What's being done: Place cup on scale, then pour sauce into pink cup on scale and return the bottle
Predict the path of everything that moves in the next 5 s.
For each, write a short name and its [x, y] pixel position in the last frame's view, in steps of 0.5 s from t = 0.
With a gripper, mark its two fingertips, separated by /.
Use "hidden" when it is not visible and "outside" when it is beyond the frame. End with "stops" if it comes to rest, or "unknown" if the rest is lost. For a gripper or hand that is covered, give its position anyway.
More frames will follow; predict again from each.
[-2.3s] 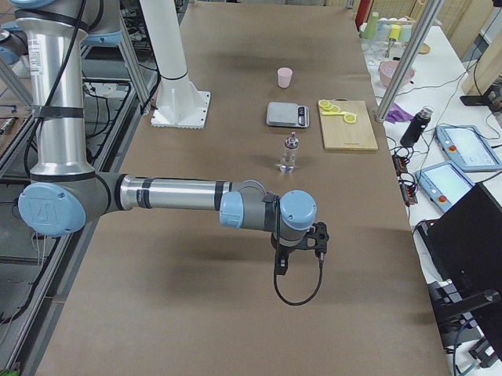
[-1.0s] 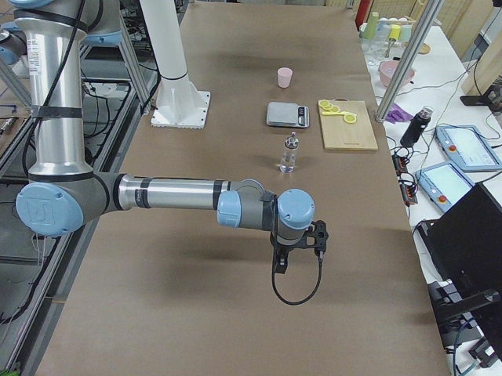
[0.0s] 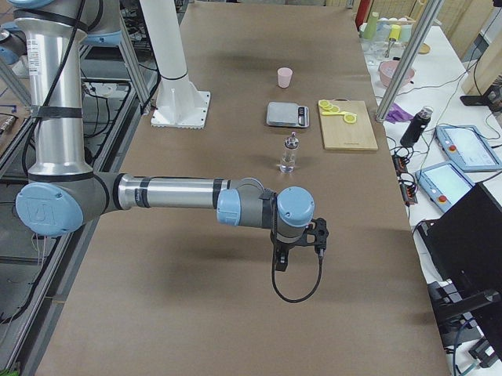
robot's left gripper: outside/[282, 0] outside/[283, 0] outside outside outside outside/[294, 3] [293, 6]/[296, 11] [292, 13]/[295, 19] [291, 27]/[294, 33] [290, 44]/[291, 49] [285, 55]/[285, 62]
robot's right gripper: [281, 235]/[279, 263] [281, 233]/[280, 261] [283, 232]/[281, 260] [288, 221]/[289, 249] [282, 225]/[283, 253] stops

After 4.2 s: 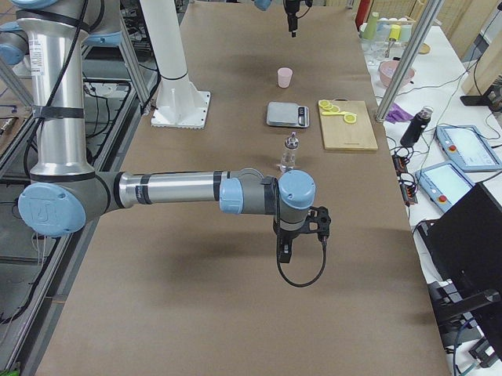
pink cup: [285, 77] [285, 77] [285, 77] [285, 77] [285, 77] [285, 77] [285, 75] [287, 72] [288, 69] [288, 78] [287, 91]
robot's left gripper: [291, 35]/[293, 40] [288, 50]/[289, 56] [284, 58]/[284, 65] [286, 63]/[286, 69] [286, 66]/[287, 72] [286, 69]/[287, 75] [284, 73]/[284, 77] [284, 74]/[284, 74] [286, 66]/[287, 66] [285, 71]/[286, 71] [285, 88]/[285, 89]

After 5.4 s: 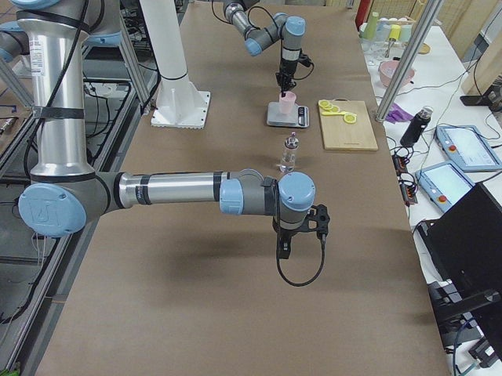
robot's left gripper: [283, 99]/[284, 99] [281, 100]/[281, 101] [280, 93]/[286, 98] [283, 76]/[291, 83] [287, 63]/[294, 69] [288, 56]/[294, 62] [290, 45]/[295, 52] [296, 36]/[301, 43] stops
robot's right gripper: [283, 224]/[282, 252] [283, 223]/[282, 251] [285, 218]/[286, 245] [287, 181]/[293, 207] [289, 126]/[300, 147] [279, 115]/[286, 132] [265, 131]/[272, 146] [263, 141]/[271, 156] [263, 145]/[268, 160] [267, 150]/[273, 165] [273, 146]/[281, 160]

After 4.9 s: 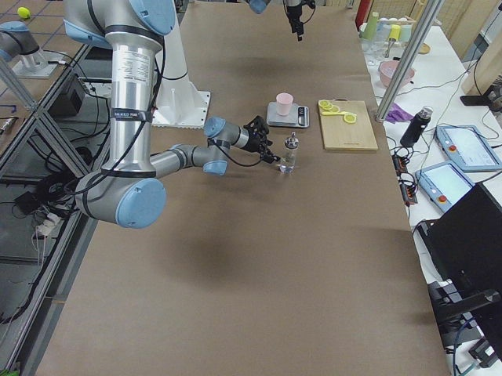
clear glass sauce bottle: [289, 154] [289, 154] [289, 154] [289, 154] [290, 153] [291, 152] [300, 144] [308, 131] [307, 121] [299, 119] [294, 117]
robot's right gripper: [272, 146]/[279, 160] [279, 150]/[286, 163] [286, 149]/[293, 163] [289, 151]/[296, 164] [291, 150]/[298, 163] [294, 149]/[300, 158] [303, 140]/[310, 150] [310, 126]/[319, 133] [308, 120]/[316, 121] [297, 121]/[304, 115] [296, 121]/[303, 110]

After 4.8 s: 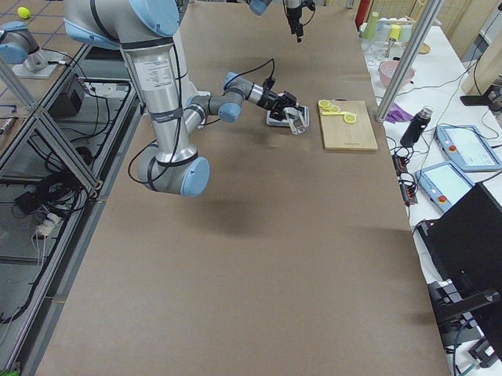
clear glass sauce bottle: [294, 118] [295, 116] [295, 114] [296, 111] [296, 112] [296, 113] [300, 120] [303, 130] [303, 140] [302, 148] [301, 150]
robot's left gripper: [294, 37]/[299, 44] [293, 37]/[299, 45] [293, 38]/[299, 46] [294, 38]/[299, 46] [294, 38]/[299, 46] [294, 35]/[300, 43] [296, 20]/[298, 29] stops
robot's right gripper: [295, 120]/[303, 111] [296, 120]/[302, 108] [296, 114]/[303, 102] [297, 115]/[303, 104] [296, 114]/[302, 107] [298, 114]/[305, 113] [303, 118]/[309, 122] [307, 127]/[311, 136] [307, 137]/[310, 147] [308, 145]/[311, 156] [307, 146]/[310, 157]

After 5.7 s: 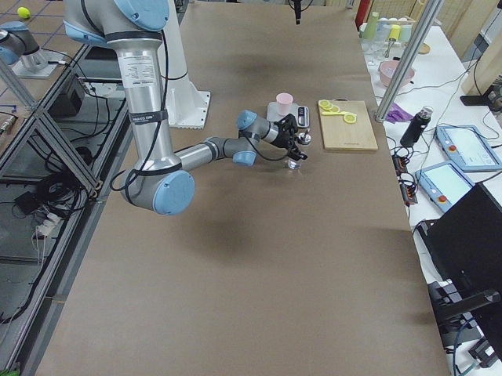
robot's left gripper: [297, 18]/[298, 27] [297, 18]/[297, 27] [297, 17]/[297, 26] [297, 17]/[297, 26] [297, 17]/[297, 26] [300, 7]/[301, 15] outside/[289, 4] outside stops
robot's right gripper: [303, 144]/[307, 158] [294, 142]/[299, 157] [277, 136]/[282, 152] [277, 131]/[286, 150] [293, 169]/[306, 188] [288, 209]/[298, 232] [284, 228]/[285, 257] [287, 235]/[287, 264] stops

